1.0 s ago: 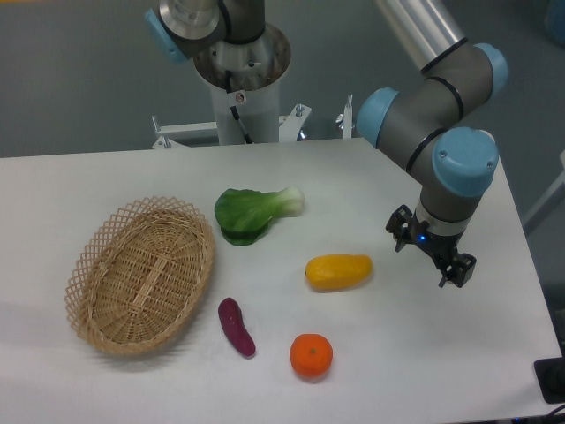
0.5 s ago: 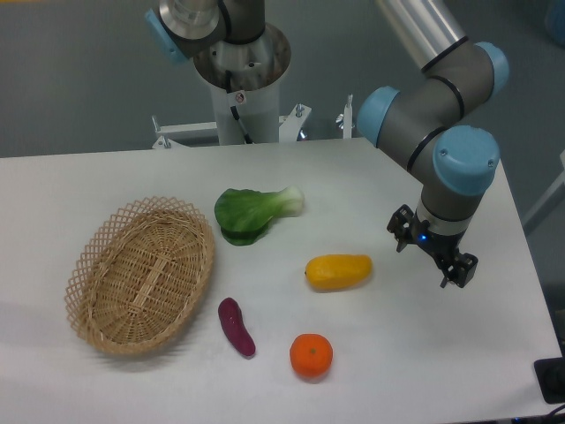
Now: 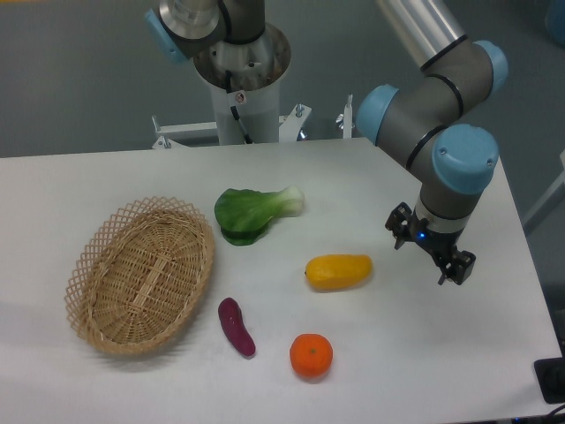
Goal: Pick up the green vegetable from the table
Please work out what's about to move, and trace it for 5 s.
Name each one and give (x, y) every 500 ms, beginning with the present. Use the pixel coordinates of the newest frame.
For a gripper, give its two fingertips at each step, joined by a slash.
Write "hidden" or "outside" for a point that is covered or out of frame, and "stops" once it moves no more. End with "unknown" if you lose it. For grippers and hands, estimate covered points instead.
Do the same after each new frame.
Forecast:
green bok choy: (255, 214) (255, 214) (255, 214) (255, 214) (255, 214) (255, 214) (258, 221) (267, 227) (285, 229) (329, 239) (366, 258)
gripper: (444, 280)/(404, 247) (428, 276)/(388, 244) (368, 248)/(334, 216) (316, 219)/(287, 186) (289, 216)/(262, 184) (291, 217)/(264, 185) (286, 214)/(271, 195) (294, 212)/(288, 205) (304, 206)/(297, 198) (356, 214)/(348, 207) (389, 234)/(383, 230)

